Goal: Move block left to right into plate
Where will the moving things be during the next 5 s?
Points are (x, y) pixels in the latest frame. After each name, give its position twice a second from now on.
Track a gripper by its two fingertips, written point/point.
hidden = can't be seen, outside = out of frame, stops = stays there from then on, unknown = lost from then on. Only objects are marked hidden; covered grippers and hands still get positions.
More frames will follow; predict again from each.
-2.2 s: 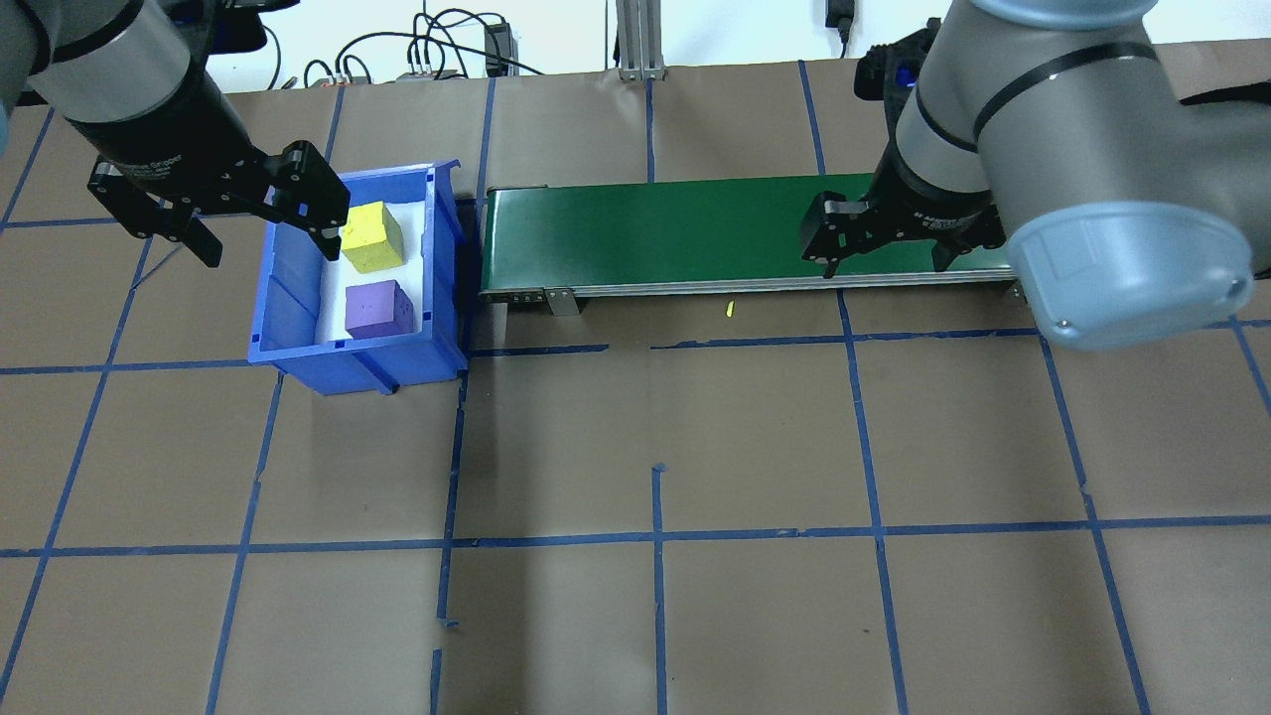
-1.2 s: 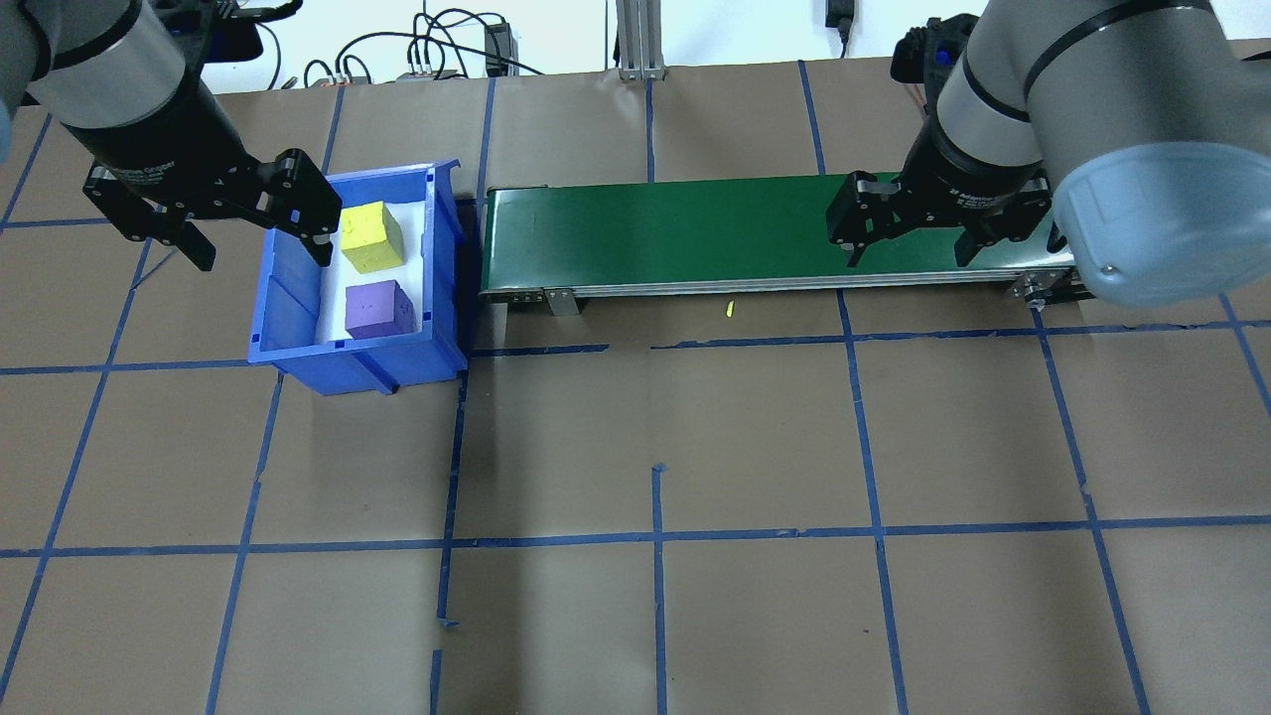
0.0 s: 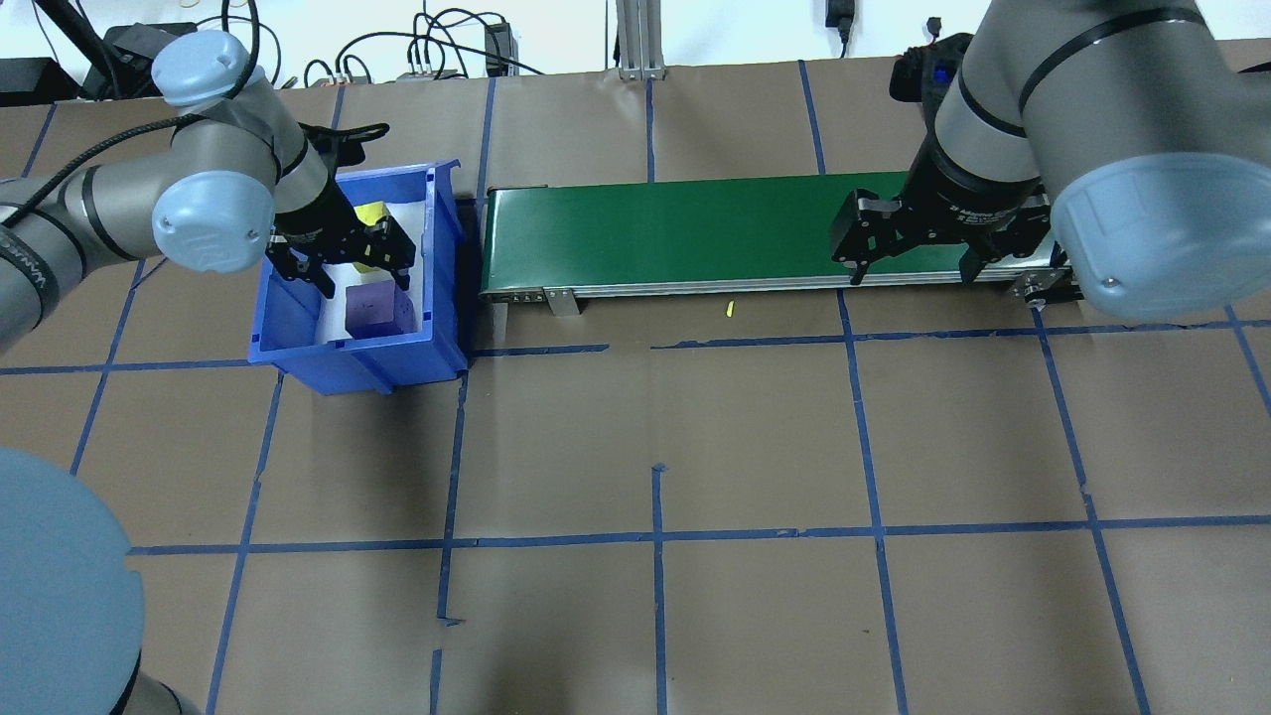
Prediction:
purple block: (379, 312) (379, 308) (347, 271) (346, 198) (474, 193) (513, 219) (526, 224) (552, 222) (579, 220) (606, 220) (632, 219)
left gripper: (328, 292)/(405, 284) (344, 296)/(401, 293) (314, 255)/(370, 253) (310, 181)/(373, 180) (440, 179)/(500, 179) (484, 203)/(539, 205) (475, 208)/(550, 208) (382, 189)/(472, 188) (322, 191)/(405, 179) (327, 219)/(404, 207) (337, 221)/(397, 213)
right gripper: (856, 282)/(967, 278) (856, 282)/(967, 278) (856, 282)/(967, 278) (856, 282)/(967, 278) (856, 282)/(967, 278) (856, 281)/(967, 277) (860, 252)/(969, 250) (821, 179)/(916, 182) (776, 169)/(859, 175) (747, 177)/(826, 191) (738, 181)/(815, 197)

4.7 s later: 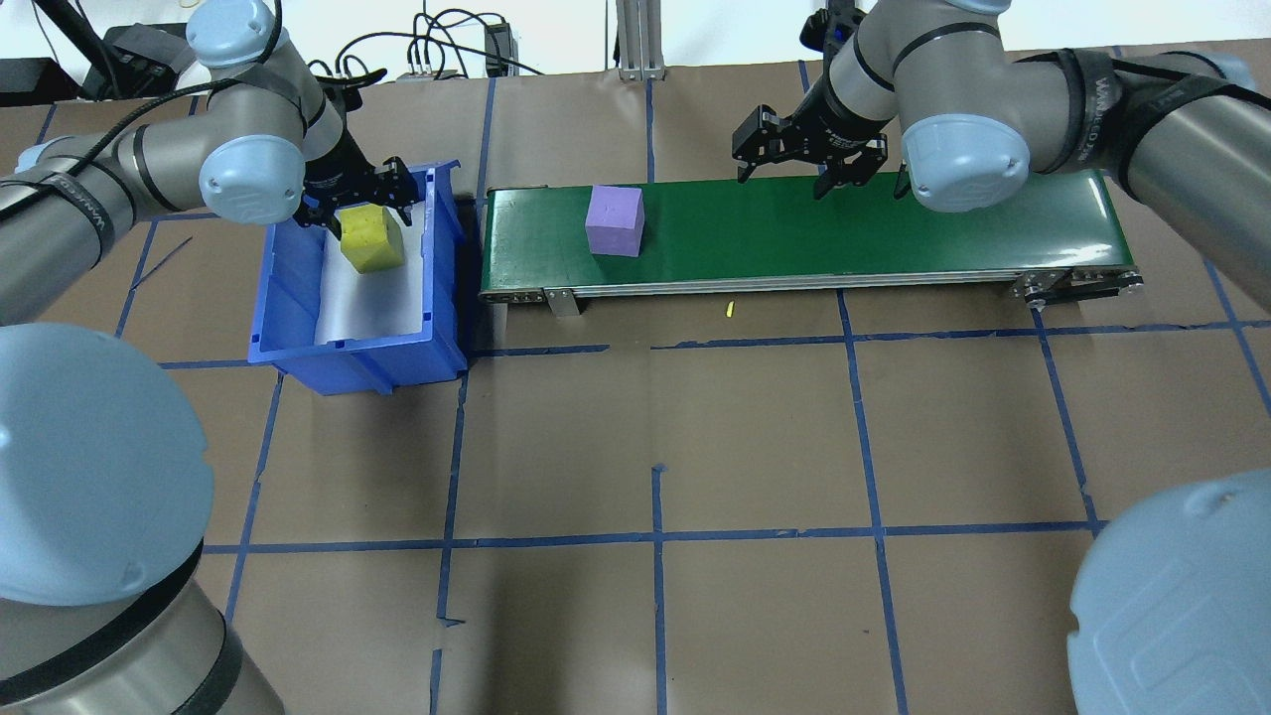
purple block: (616, 220) (641, 219) (666, 219) (692, 217) (719, 217) (745, 215) (771, 214) (826, 203) (1022, 179) (1235, 194) hidden
yellow block: (371, 236) (370, 226) (351, 203) (413, 201) (491, 211) (516, 225) (522, 228) (534, 228) (559, 226) (584, 226) (610, 224)
left gripper: (334, 230)/(409, 219) (339, 216)/(391, 209) (315, 190)/(375, 187) (375, 185)/(437, 187) (458, 195)/(516, 197) (486, 209)/(540, 211) (492, 214)/(546, 216) (479, 204)/(553, 208) (427, 191)/(519, 193) (268, 209)/(380, 206) (199, 239)/(320, 233)
right gripper: (741, 179)/(818, 195) (737, 182)/(813, 198) (732, 179)/(807, 197) (731, 179)/(806, 197) (731, 179)/(805, 197) (729, 180)/(801, 198) (740, 194)/(804, 202) (799, 188)/(858, 184) (993, 171)/(1044, 151) (1220, 197)/(1253, 173) outside

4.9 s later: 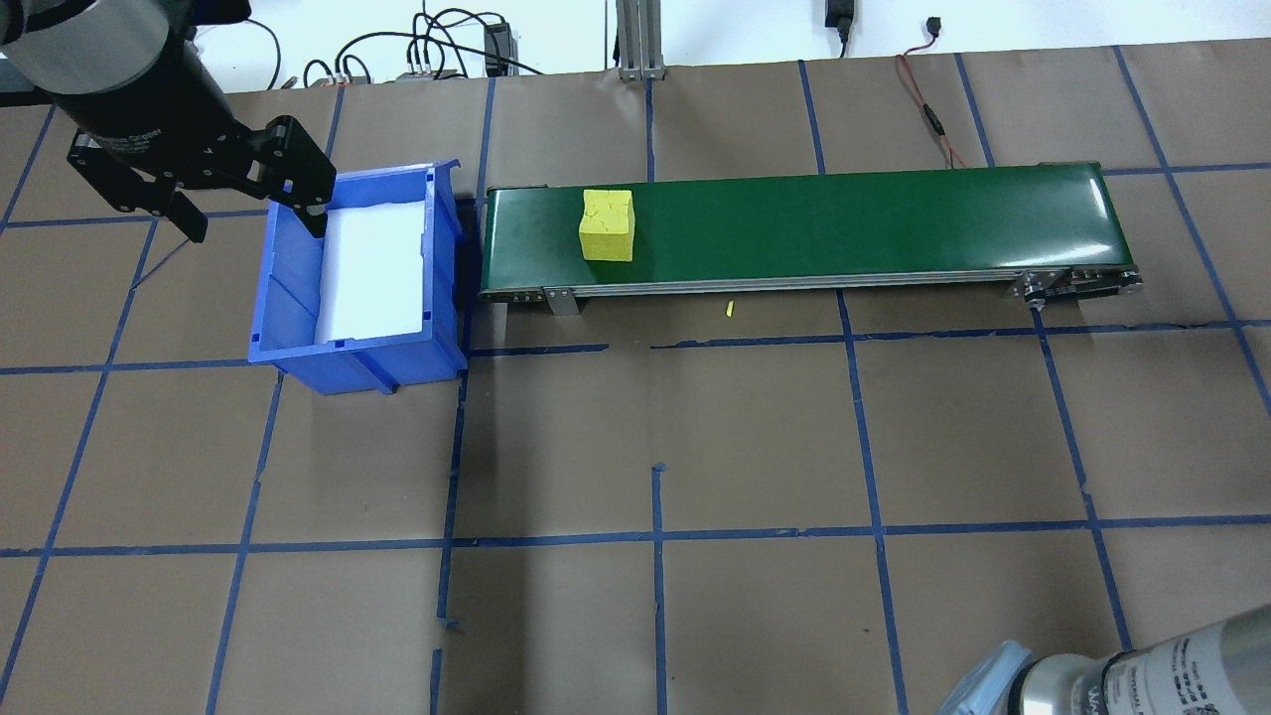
yellow block: (608, 224) (634, 224) (661, 222) (688, 222) (715, 221) (744, 219) (771, 219) (797, 218) (825, 217) (854, 217) (930, 201)
left gripper: (199, 238)/(320, 232) (199, 244)/(318, 234) (203, 236)/(322, 220) (235, 254)/(353, 238) (268, 286)/(382, 275) stops
right gripper: outside outside outside (1221, 266)/(1269, 246) (993, 175)/(1072, 164) (859, 144)/(936, 154) (833, 158)/(906, 181) (817, 171)/(887, 202) (816, 180)/(886, 211) (825, 198)/(893, 212) (900, 194)/(957, 182)

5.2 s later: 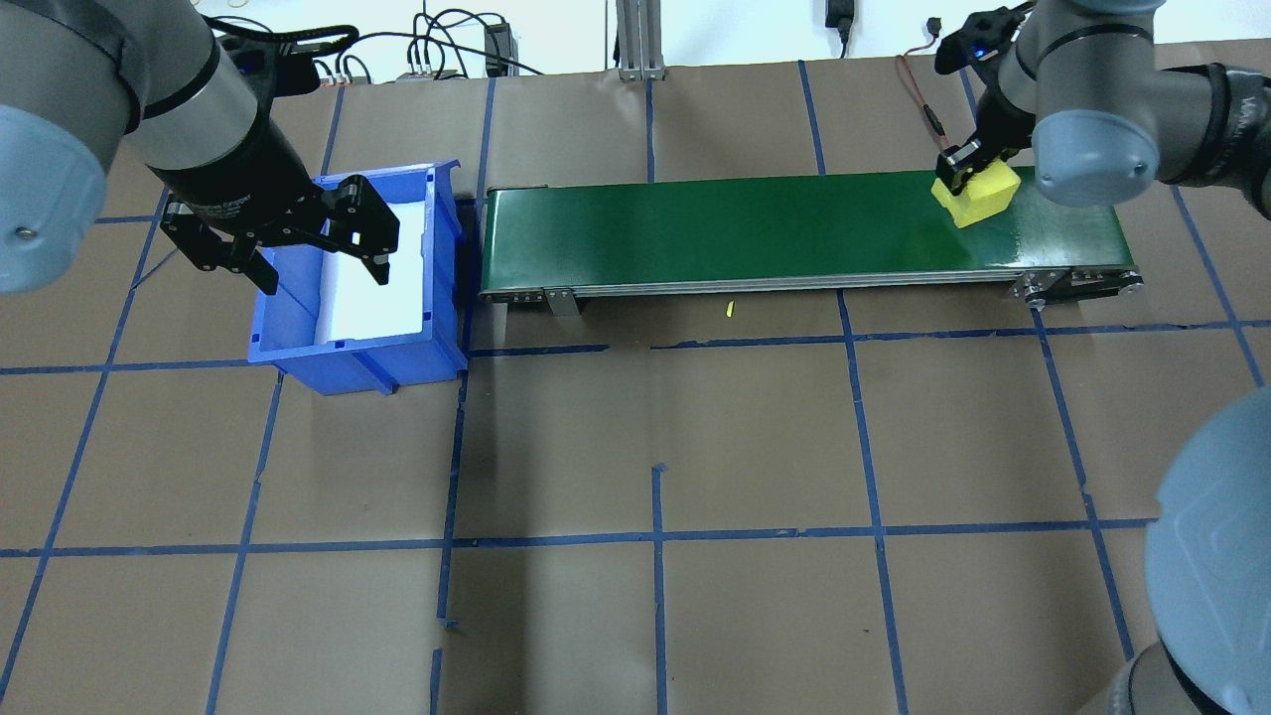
yellow block: (975, 191) (1162, 193) hidden hidden hidden hidden hidden hidden hidden hidden hidden
left gripper: (270, 290)/(383, 280) (270, 290)/(383, 280) (270, 290)/(383, 280) (270, 290)/(383, 280) (270, 290)/(383, 280) (270, 290)/(383, 280) (270, 290)/(383, 280) (270, 290)/(383, 280) (270, 290)/(383, 280) (261, 280)/(375, 269) (228, 262)/(346, 248)
right gripper: (947, 185)/(999, 161) (1134, 191)/(1182, 163) outside outside outside outside (1217, 383)/(1269, 377) (914, 276)/(997, 280) (811, 272)/(903, 265) (838, 256)/(940, 241) (872, 248)/(979, 228)

